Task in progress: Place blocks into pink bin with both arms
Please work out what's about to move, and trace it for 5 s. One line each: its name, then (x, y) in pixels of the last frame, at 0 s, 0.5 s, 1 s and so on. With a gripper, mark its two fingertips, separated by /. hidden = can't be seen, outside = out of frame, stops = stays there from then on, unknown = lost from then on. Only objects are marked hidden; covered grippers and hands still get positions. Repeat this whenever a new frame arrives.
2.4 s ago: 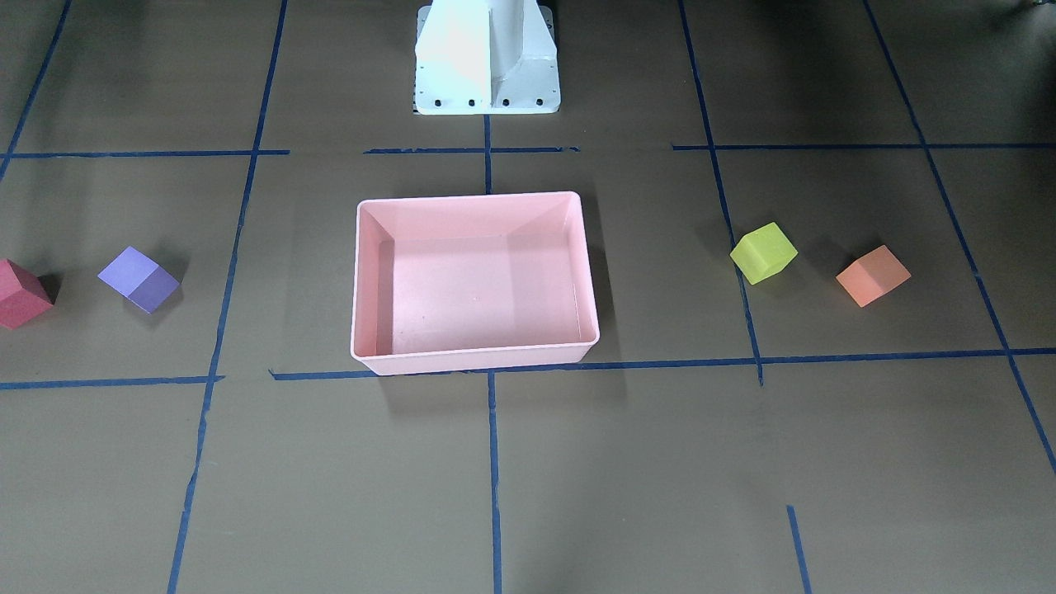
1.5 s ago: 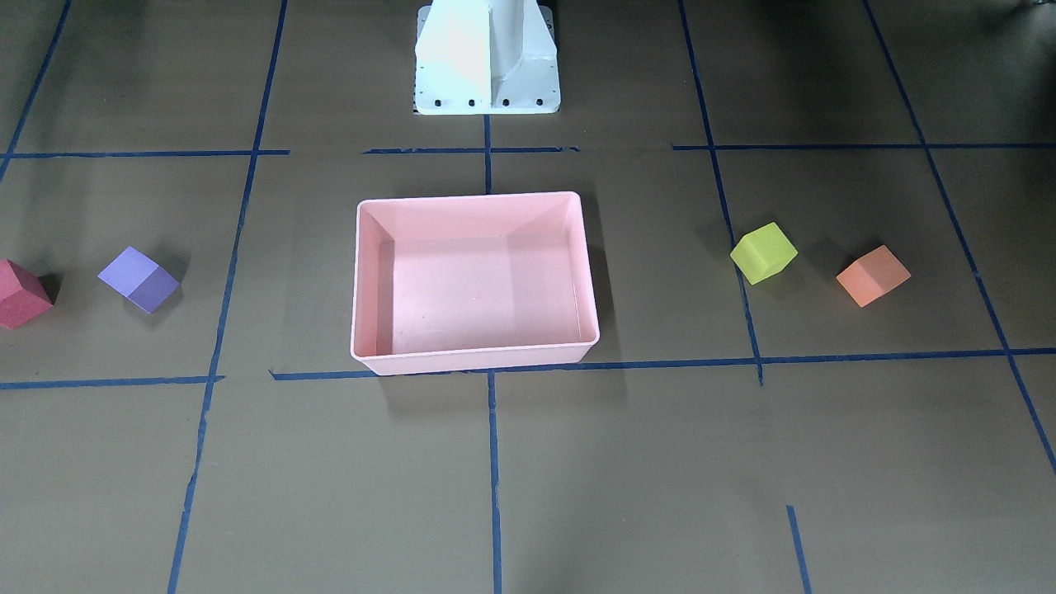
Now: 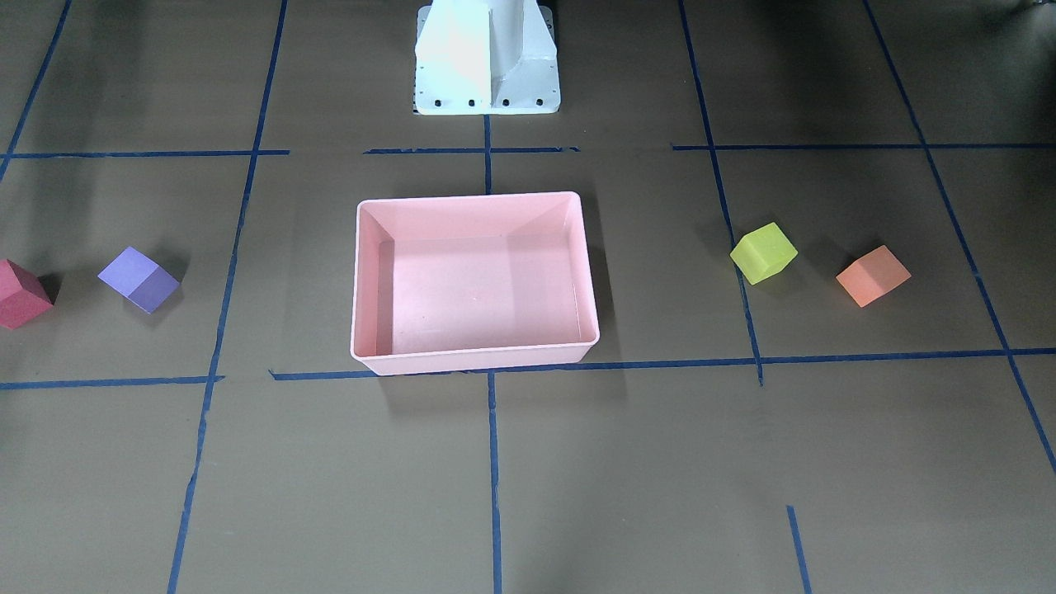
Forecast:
red block: (16, 295) (16, 295) (24, 295) (49, 293) (73, 292) (141, 288) (283, 282) (349, 283) (406, 301) (463, 320) (467, 322)
robot's left gripper: outside outside outside outside outside/(1042, 200) (992, 248)/(935, 232) (900, 264)/(844, 256) (832, 250)/(783, 258) (805, 249)/(760, 266) (790, 244)/(747, 265) (797, 244)/(754, 265)
robot's right gripper: outside (20, 268)/outside (37, 277)/outside (49, 283)/(9, 304) (80, 274)/(43, 293) (158, 279)/(120, 296) (322, 270)/(285, 281) (438, 262)/(399, 266) (472, 269)/(421, 270) (473, 273)/(413, 273) (462, 281)/(402, 280)

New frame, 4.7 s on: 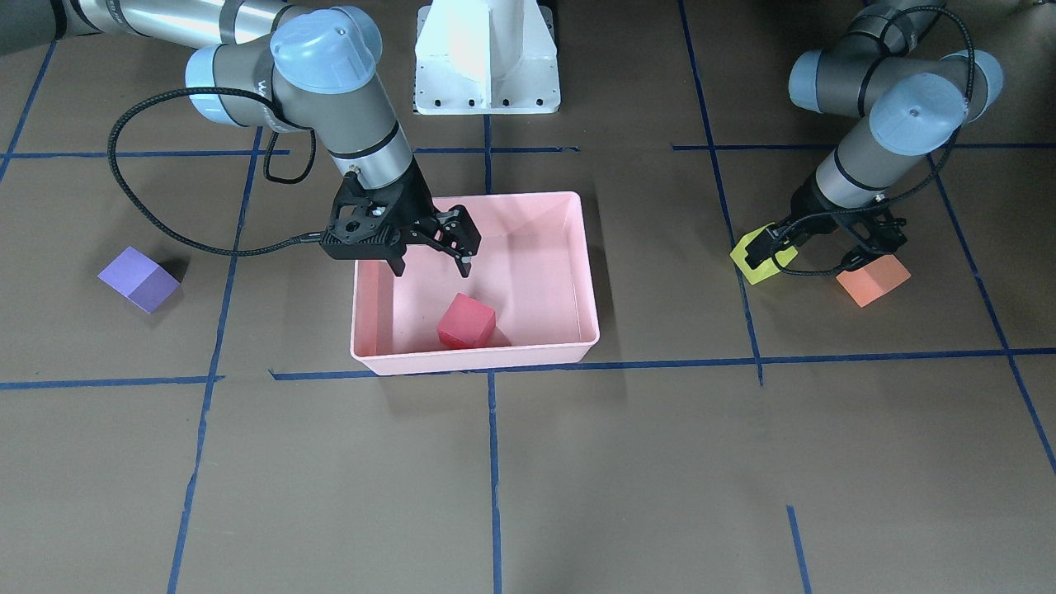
purple block: (139, 280) (139, 280) (139, 280) (139, 280) (139, 280) (139, 280) (139, 280) (150, 284) (167, 287) (281, 274) (364, 268)
yellow block: (762, 252) (760, 253) (757, 254) (729, 253) (642, 250) (555, 246) (523, 246) (534, 299) (555, 311) stops
robot's left gripper: (793, 244)/(751, 265) (795, 243)/(753, 265) (781, 247)/(751, 262) (750, 250)/(727, 258) (696, 259)/(669, 264) (578, 246)/(548, 247) (540, 246)/(509, 246) (561, 236)/(502, 236) (627, 238)/(568, 230) (767, 262)/(707, 251) (874, 273)/(811, 265)
robot's right gripper: (469, 276)/(409, 276) (448, 290)/(387, 288) (304, 312)/(241, 305) (185, 304)/(120, 297) (140, 287)/(83, 266) (156, 283)/(104, 260) (175, 288)/(123, 265) (178, 289)/(142, 273) (221, 288)/(187, 277) (340, 270)/(305, 261) (459, 239)/(424, 233)

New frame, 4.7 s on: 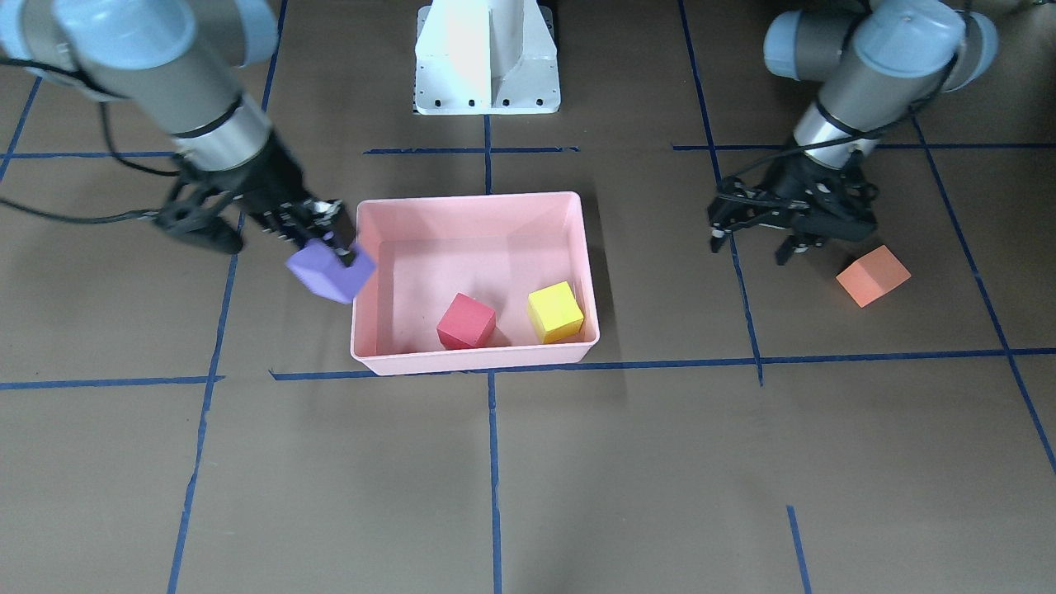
purple block: (330, 269) (387, 267) (444, 264) (483, 262) stops
orange block: (873, 276) (873, 276) (873, 276) (873, 276) (873, 276) (873, 276) (830, 286) (786, 298) (713, 295) (622, 284) (530, 273)
robot's left gripper: (815, 270)/(753, 258) (908, 265)/(848, 263) (926, 249)/(879, 265) (927, 246)/(884, 267) (926, 256)/(883, 276) (906, 260)/(864, 279) (886, 270)/(855, 282) (825, 304)/(799, 311) (641, 257)/(611, 257) (546, 231)/(500, 227) (568, 232)/(516, 228)
robot's right gripper: (402, 250)/(368, 243) (476, 241)/(438, 234) (423, 282)/(368, 268) (240, 316)/(178, 306) (85, 302)/(21, 299) (67, 294)/(3, 292) (66, 287)/(2, 286) (60, 272)/outside stops

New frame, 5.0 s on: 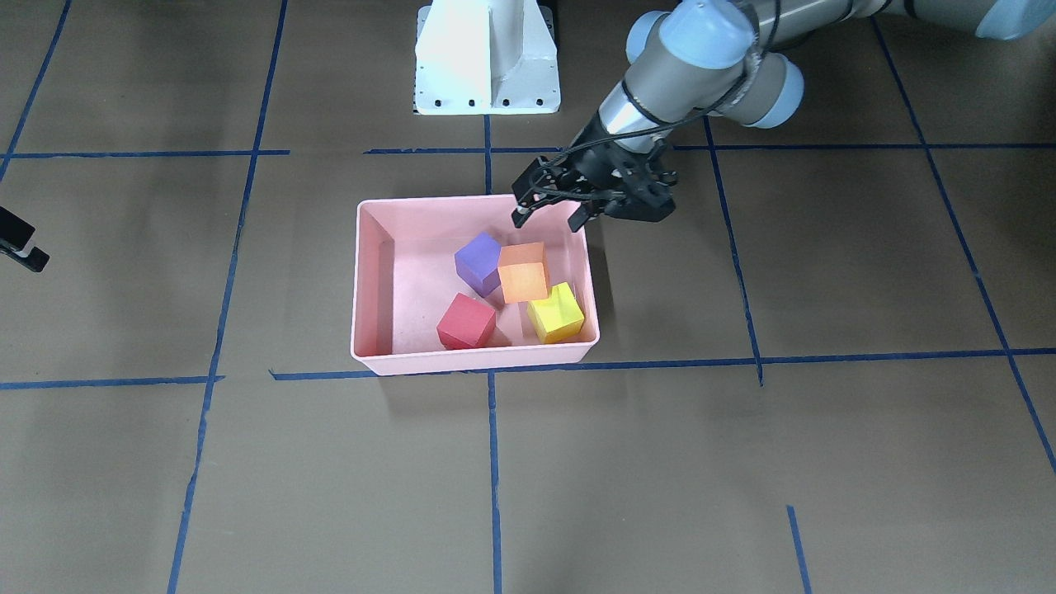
robot's left gripper: (573, 232)/(521, 228) (667, 229)/(618, 224) (806, 218)/(753, 208) (970, 208)/(909, 191) outside/(1037, 178) outside outside outside outside/(1053, 138) stops
robot's right gripper: (55, 271)/outside (30, 274)/outside outside outside outside outside outside outside outside outside outside

